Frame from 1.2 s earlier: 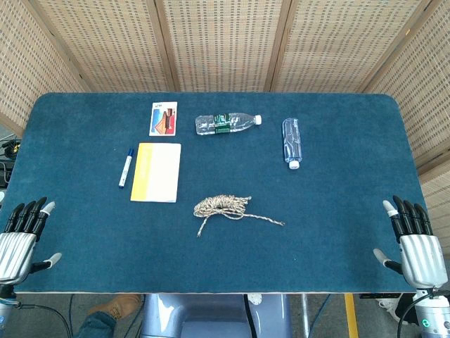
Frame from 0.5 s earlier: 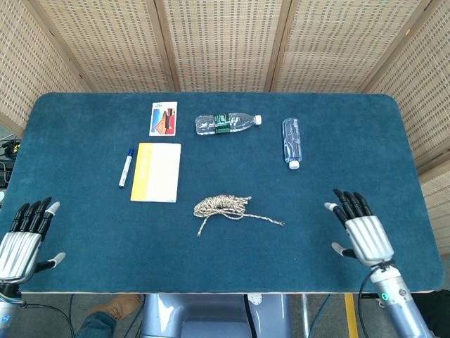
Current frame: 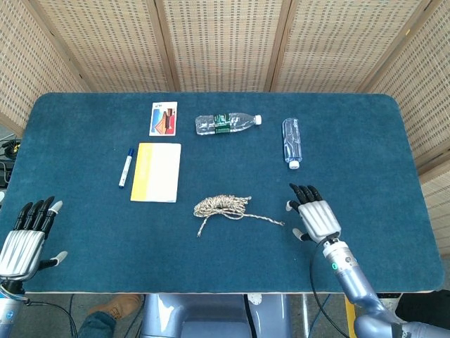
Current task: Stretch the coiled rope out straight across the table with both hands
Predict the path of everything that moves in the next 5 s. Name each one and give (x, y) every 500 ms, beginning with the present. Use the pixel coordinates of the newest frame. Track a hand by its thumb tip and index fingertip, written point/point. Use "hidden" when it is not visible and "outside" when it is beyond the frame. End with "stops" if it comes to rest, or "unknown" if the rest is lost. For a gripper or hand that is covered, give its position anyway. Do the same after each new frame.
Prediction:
left robot hand: (66, 253)/(61, 202) (68, 251)/(64, 201) (70, 252)/(67, 202) (71, 252)/(68, 202) (79, 251)/(81, 203) (97, 248)/(107, 205) (138, 236)/(155, 214) (185, 234)/(195, 226) (199, 234)/(207, 227) (203, 232)/(210, 227) (206, 229)/(211, 228)
right robot hand: (294, 230)/(288, 207) (274, 227)/(269, 211) (274, 228)/(271, 216) (274, 226)/(272, 220) (273, 226)/(271, 222) (272, 226)/(269, 223) (273, 226)/(270, 222) stops

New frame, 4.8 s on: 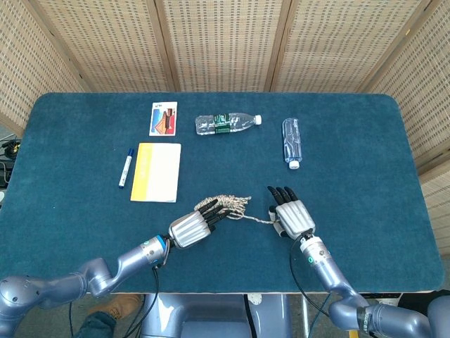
coiled beige rope: (224, 208) (224, 208) (224, 208) (225, 207) (223, 211) (214, 210) (207, 202) (215, 202) (219, 200) (219, 196) (220, 192)
left robot hand: (205, 230)/(212, 228) (206, 229)/(211, 228) (206, 229)/(211, 228) (205, 228)/(209, 227) (194, 219)/(198, 218) (170, 205)/(174, 202) (143, 193)/(148, 189) (130, 189)/(134, 184) (125, 186)/(128, 182) (122, 185)/(126, 181) (117, 194)/(129, 166)
right robot hand: (274, 223)/(272, 220) (275, 223)/(273, 220) (275, 223)/(273, 220) (275, 223)/(273, 219) (277, 220)/(274, 216) (290, 214)/(288, 210) (313, 208)/(311, 204) (325, 208)/(323, 204) (328, 208)/(327, 204) (332, 208)/(330, 204) (330, 213)/(326, 182)

